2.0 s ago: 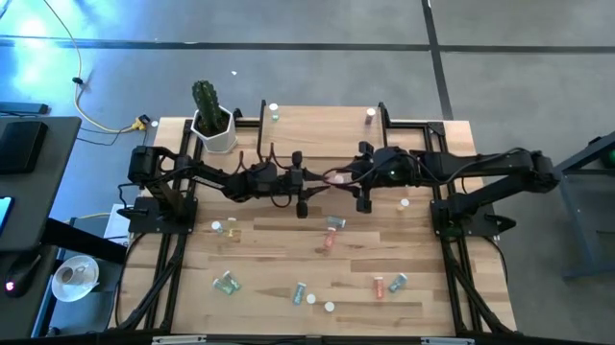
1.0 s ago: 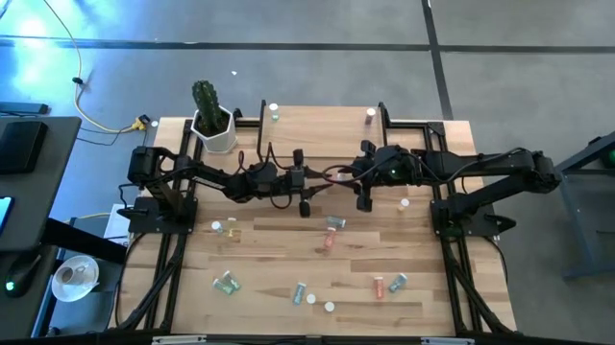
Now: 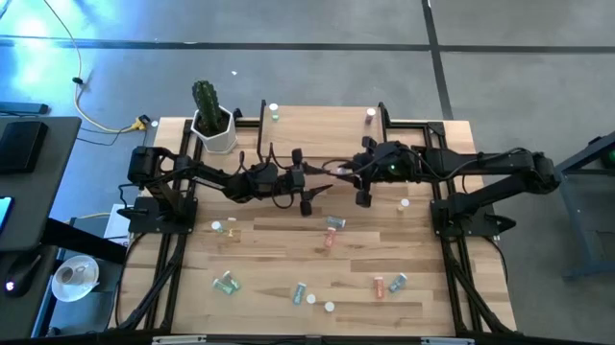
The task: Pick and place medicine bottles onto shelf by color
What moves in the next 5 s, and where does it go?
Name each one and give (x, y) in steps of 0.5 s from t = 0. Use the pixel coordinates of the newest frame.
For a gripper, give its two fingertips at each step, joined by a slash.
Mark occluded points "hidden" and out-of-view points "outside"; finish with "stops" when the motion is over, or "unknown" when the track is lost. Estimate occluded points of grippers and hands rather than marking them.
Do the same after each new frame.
pink medicine bottle with white cap: (342, 172) (350, 128) hidden hidden hidden hidden hidden hidden hidden (347, 116) (347, 116)
robot's left gripper: (330, 172)/(333, 185) (313, 155)/(317, 169) (299, 146)/(303, 160) (300, 159)/(301, 173) (300, 163)/(300, 177) (299, 163)/(300, 176) (299, 163)/(300, 176) (299, 163)/(300, 177) (298, 164)/(298, 178) (290, 172)/(290, 185) (267, 198)/(268, 209)
robot's right gripper: (338, 175)/(338, 169) (346, 131)/(348, 124) (352, 95)/(355, 90) (344, 109)/(347, 104) (343, 113)/(346, 109) (343, 116)/(346, 111) (343, 119)/(348, 112) (340, 113)/(345, 105) (342, 116)/(346, 108) (349, 143)/(353, 134) (349, 168)/(353, 160)

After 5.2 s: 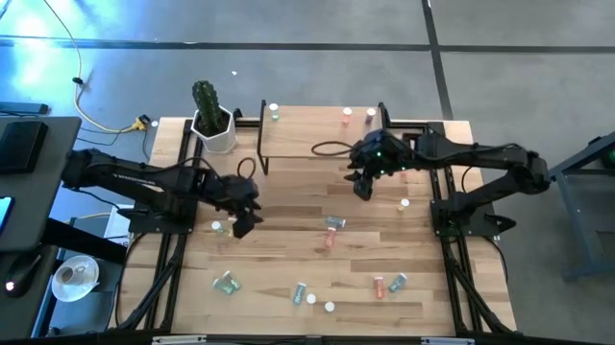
robot's left gripper: (260, 210)/(263, 221) (245, 208)/(252, 217) (235, 208)/(243, 217) (229, 210)/(238, 218) (226, 215)/(236, 223) (226, 215)/(236, 223) (223, 219)/(233, 227) (226, 222)/(236, 230) (225, 223)/(235, 230) (228, 224)/(235, 230) (237, 223)/(241, 227)
robot's right gripper: (344, 179)/(347, 170) (341, 191)/(343, 181) stops

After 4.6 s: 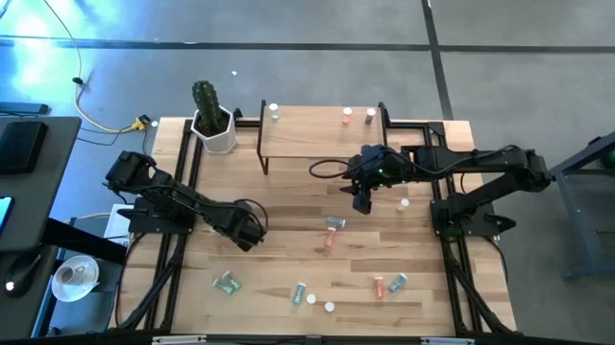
yellow medicine bottle with white cap: hidden hidden (302, 226) (319, 214) (328, 191) (332, 178) (334, 176) (334, 175) (335, 171) (335, 142) (326, 109)
robot's left gripper: (229, 224)/(235, 230) (243, 223)/(246, 227) (291, 224)/(293, 230) (320, 212)/(321, 219) (328, 185)/(330, 192) (332, 179)/(334, 186) (333, 174)/(334, 181) (332, 173)/(334, 180) (331, 171)/(333, 183) (305, 155)/(309, 168) (289, 150)/(294, 162)
robot's right gripper: (340, 189)/(342, 179) (339, 189)/(341, 178) (337, 193)/(337, 182) (337, 208)/(334, 194) (331, 197)/(328, 182) (330, 188)/(328, 173) (330, 185)/(329, 173) (329, 180)/(329, 172) (329, 179)/(329, 171) (329, 147)/(330, 140) (323, 104)/(326, 97)

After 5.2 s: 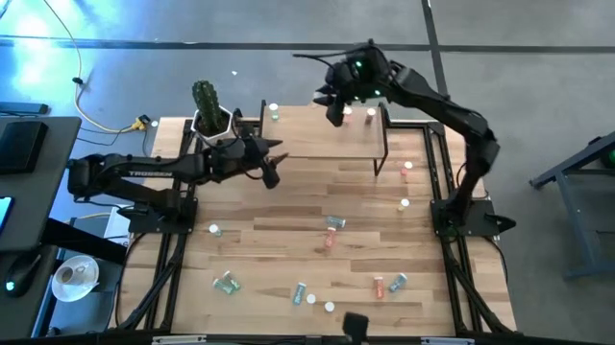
yellow medicine bottle with white cap: (320, 99) (311, 103) (308, 111) stops
robot's left gripper: (283, 142)/(288, 153) (274, 131)/(281, 140) stops
robot's right gripper: (314, 101)/(316, 94) (305, 102)/(307, 97) (305, 111)/(307, 107) (303, 114)/(305, 109) (303, 115)/(305, 110) (303, 115)/(305, 110) (302, 116)/(305, 109) (307, 109)/(311, 101) (334, 99)/(339, 91) (350, 102)/(355, 94) (354, 106)/(360, 99)

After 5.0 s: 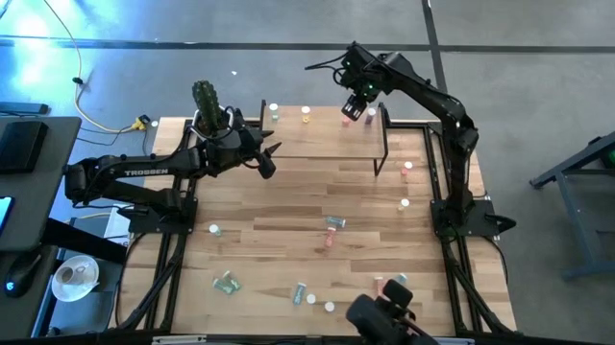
robot's left gripper: (274, 133)/(281, 143) (275, 134)/(281, 144) (275, 133)/(281, 143) (275, 133)/(281, 143) (275, 134)/(281, 144) (273, 138)/(279, 148) (278, 148)/(283, 158) (281, 157)/(286, 167) stops
robot's right gripper: (354, 106)/(360, 99) (356, 111)/(361, 104) (353, 113)/(358, 107) (350, 113)/(355, 107) (354, 111)/(359, 104) (357, 112)/(362, 104) (367, 126)/(371, 118) (389, 132)/(395, 125) (406, 141)/(414, 138) (410, 146)/(420, 145) (408, 147)/(418, 148)

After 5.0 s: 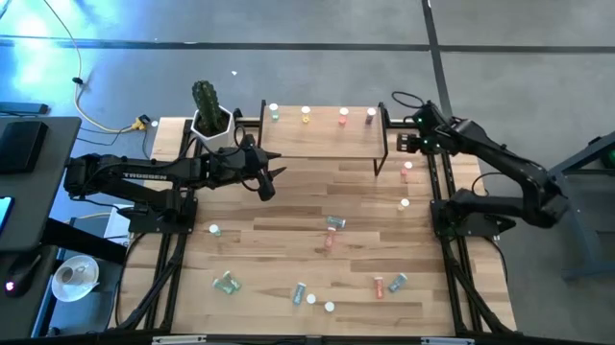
robot's right gripper: (408, 147)/(418, 148) (406, 156)/(416, 157) (405, 160)/(415, 161) (405, 161)/(415, 162) (405, 161)/(415, 162) (405, 160)/(415, 161) (403, 166)/(413, 167) (406, 167)/(412, 168) (411, 140)/(417, 140) (407, 98)/(413, 98) (382, 86)/(388, 84)

